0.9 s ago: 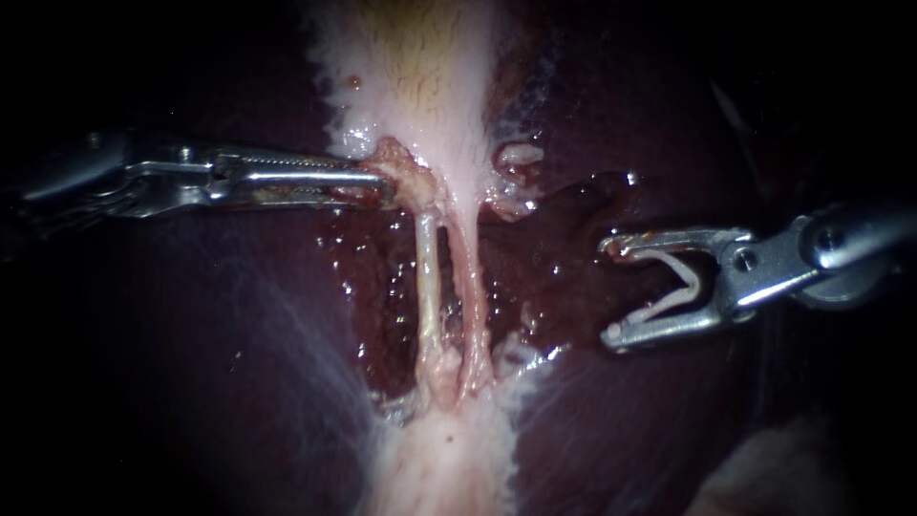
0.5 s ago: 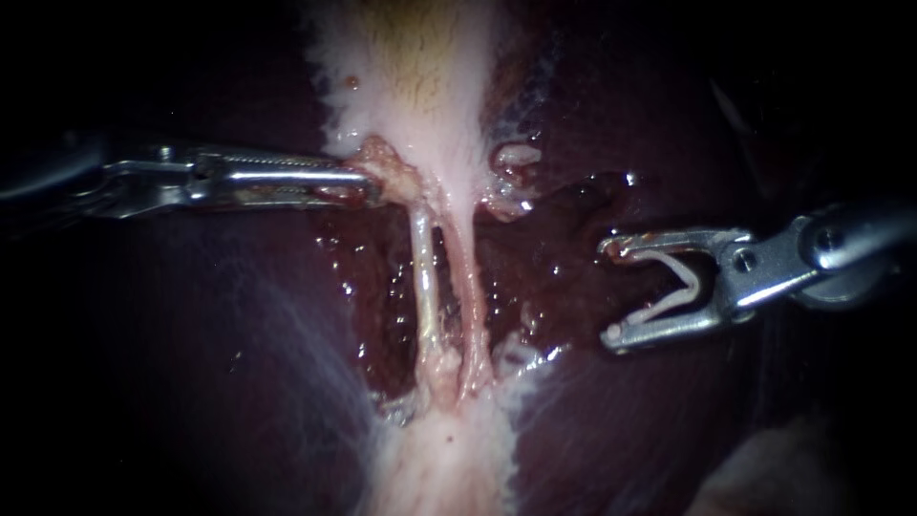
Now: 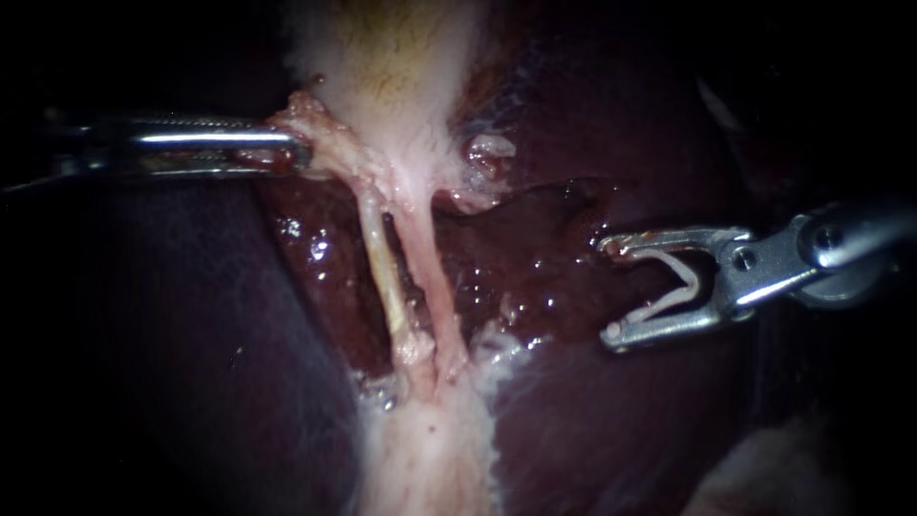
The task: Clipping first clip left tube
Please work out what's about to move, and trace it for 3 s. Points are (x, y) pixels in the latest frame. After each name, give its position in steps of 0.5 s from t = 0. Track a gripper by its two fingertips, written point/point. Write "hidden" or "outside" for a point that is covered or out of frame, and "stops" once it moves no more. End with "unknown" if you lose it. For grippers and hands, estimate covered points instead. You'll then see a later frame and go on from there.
white surgical clip: (662, 290) (577, 312) (507, 317) (450, 335) (414, 375) (378, 415) (371, 414)
pale gallbladder: (387, 89) (387, 93) (387, 93) (386, 95) (385, 101) stops
yellowish-white tube: (390, 285) (393, 288) (393, 288) (390, 294) (380, 309) (370, 324) (371, 326)
left gripper: (309, 139)/(307, 162) (317, 156)/(314, 179) (318, 160)/(316, 183) (320, 163)/(317, 185) stops
right gripper: (603, 247)/(605, 340) (521, 272)/(520, 365) (456, 280)/(455, 368) (402, 300)/(402, 386) (363, 340)/(369, 428) (324, 380)/(336, 469) (319, 387)/(328, 457)

